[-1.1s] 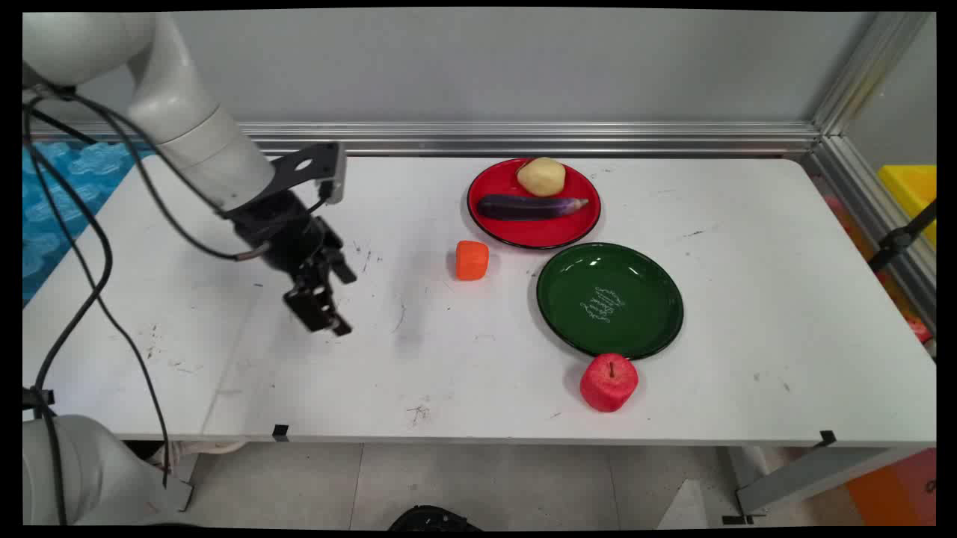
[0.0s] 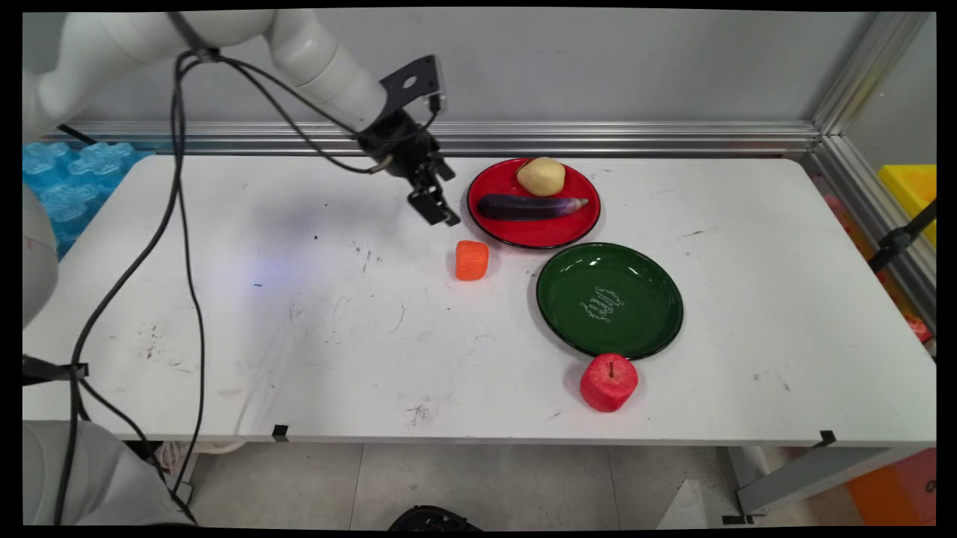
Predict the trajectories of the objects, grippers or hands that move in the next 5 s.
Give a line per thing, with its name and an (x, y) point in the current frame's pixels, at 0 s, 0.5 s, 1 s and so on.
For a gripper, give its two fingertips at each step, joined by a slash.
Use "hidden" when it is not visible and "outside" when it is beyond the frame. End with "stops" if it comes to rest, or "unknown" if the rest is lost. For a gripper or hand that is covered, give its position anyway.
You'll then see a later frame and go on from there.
purple eggplant: (529, 208) (529, 208) (529, 208) (529, 208) (529, 208) (532, 208) (538, 203) (528, 214) (513, 230) (479, 263) (462, 284)
black robot gripper: (455, 223)/(450, 176) (482, 205)/(484, 162) (497, 206)/(499, 164) (503, 212)/(506, 173) (510, 217)/(513, 181) (514, 216)/(516, 194) (520, 212)/(521, 193) (508, 223)/(511, 203) (489, 241)/(495, 220) (458, 273)/(464, 251) (442, 294)/(447, 272)

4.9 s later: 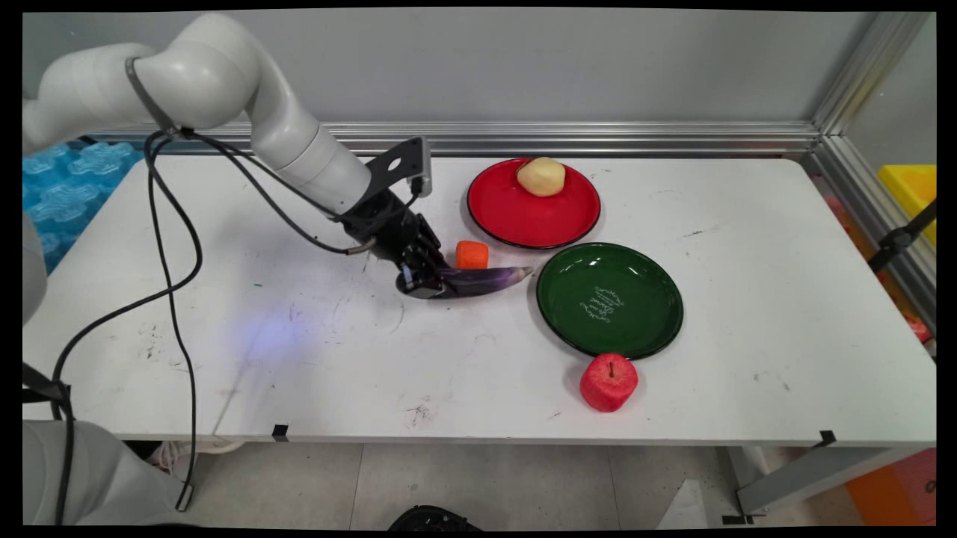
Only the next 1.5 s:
black robot gripper: (441, 293)/(447, 271) (443, 298)/(447, 275) (445, 304)/(450, 279) (447, 315)/(453, 276)

